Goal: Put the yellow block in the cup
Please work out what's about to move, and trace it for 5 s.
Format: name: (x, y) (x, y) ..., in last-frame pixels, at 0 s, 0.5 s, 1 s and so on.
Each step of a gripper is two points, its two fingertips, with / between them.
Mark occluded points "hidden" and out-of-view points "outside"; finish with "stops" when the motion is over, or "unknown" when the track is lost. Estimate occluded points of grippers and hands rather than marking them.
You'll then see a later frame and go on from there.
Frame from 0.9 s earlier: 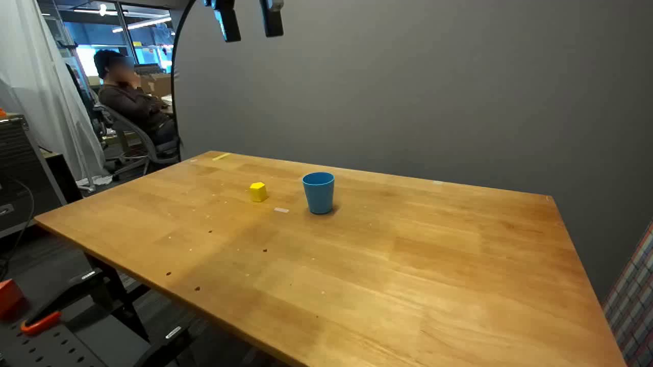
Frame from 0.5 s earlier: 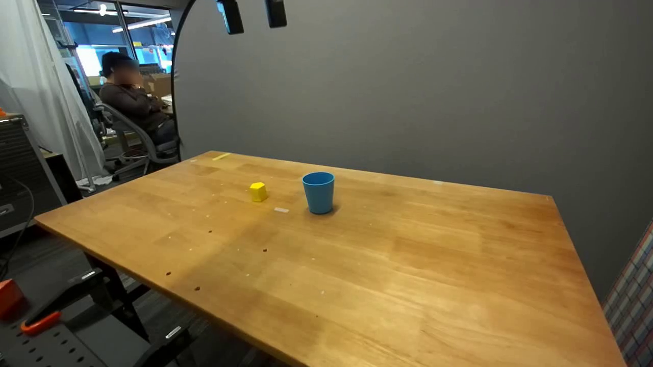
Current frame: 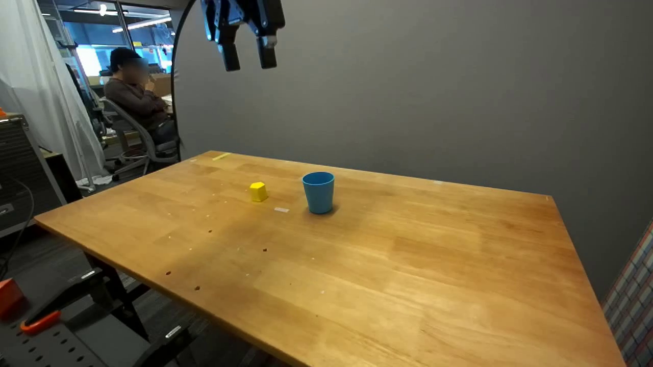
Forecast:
yellow block: (258, 192) (258, 192) (258, 192) (258, 192) (258, 192) (261, 192) (290, 170) (315, 145) (315, 150) (311, 158) hidden
gripper: (269, 68)/(236, 72) (259, 140)/(232, 138) (279, 179)/(256, 174) (279, 188)/(258, 181) (272, 193)/(253, 185) (264, 200)/(255, 195) (296, 181)/(288, 178) (318, 151)/(311, 149) (317, 158)/(310, 155) (313, 167)/(306, 163) (316, 181)/(309, 176)

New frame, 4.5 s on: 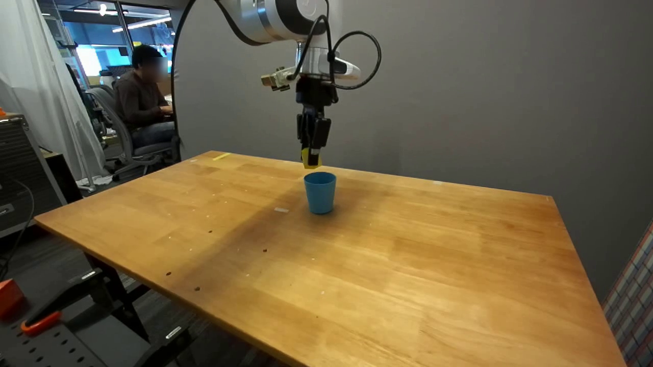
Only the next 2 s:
gripper: (313, 166)/(307, 162) (316, 180)/(309, 175) (322, 183)/(315, 178) (329, 156)/(313, 149) (321, 102)/(298, 102)

